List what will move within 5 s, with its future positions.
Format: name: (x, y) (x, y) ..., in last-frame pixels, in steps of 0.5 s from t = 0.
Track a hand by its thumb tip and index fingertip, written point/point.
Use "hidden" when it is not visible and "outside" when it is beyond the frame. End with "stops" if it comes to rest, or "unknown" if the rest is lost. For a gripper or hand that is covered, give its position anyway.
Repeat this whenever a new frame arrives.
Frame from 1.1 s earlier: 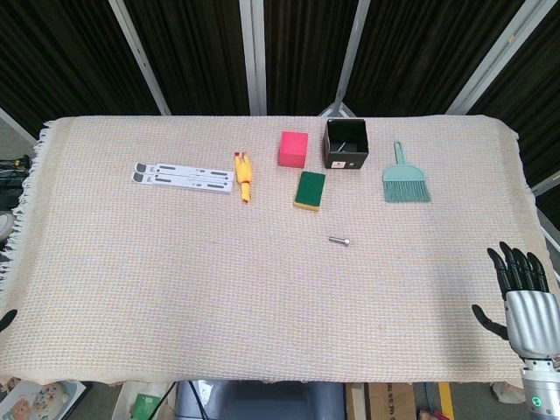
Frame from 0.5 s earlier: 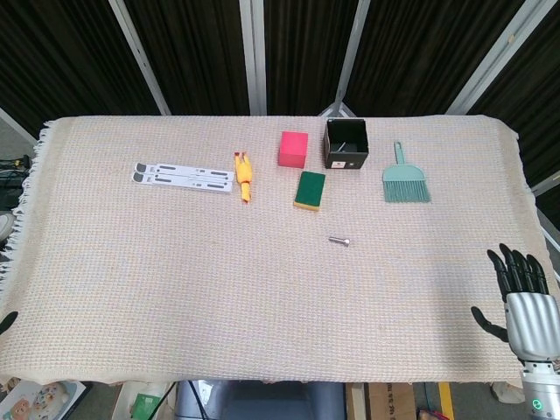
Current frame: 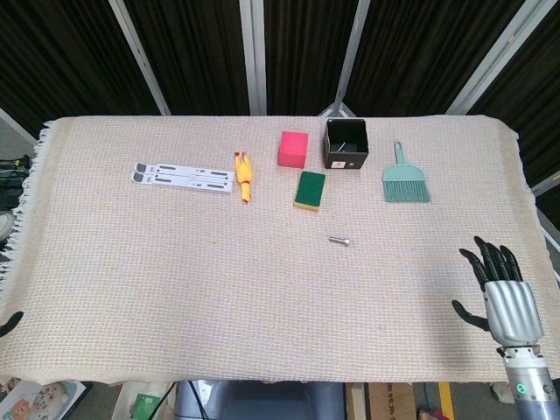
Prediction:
right robot hand: (454, 302)/(460, 250) (417, 262)/(422, 222) (356, 241)/(362, 212) (328, 244)/(334, 218) (331, 244)/(336, 227) (330, 247)/(334, 234) (333, 247)/(336, 236) (332, 246)/(335, 237) (329, 244)/(332, 237) (328, 240)/(331, 233) (335, 235)/(339, 229)

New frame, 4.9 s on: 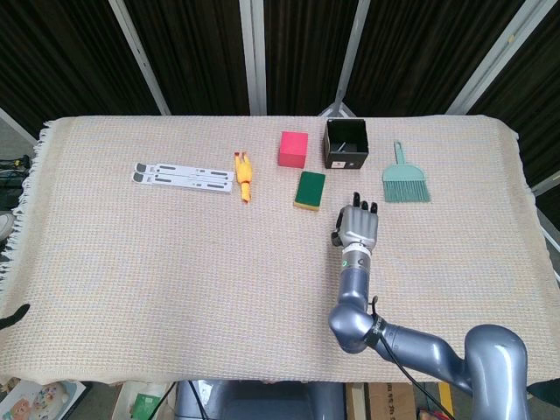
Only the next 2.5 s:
right robot hand: (334, 235)/(338, 229) (339, 235)/(342, 229) (337, 238)/(340, 232) (338, 241)/(341, 230) (337, 246)/(341, 216) (366, 243)/(376, 186)

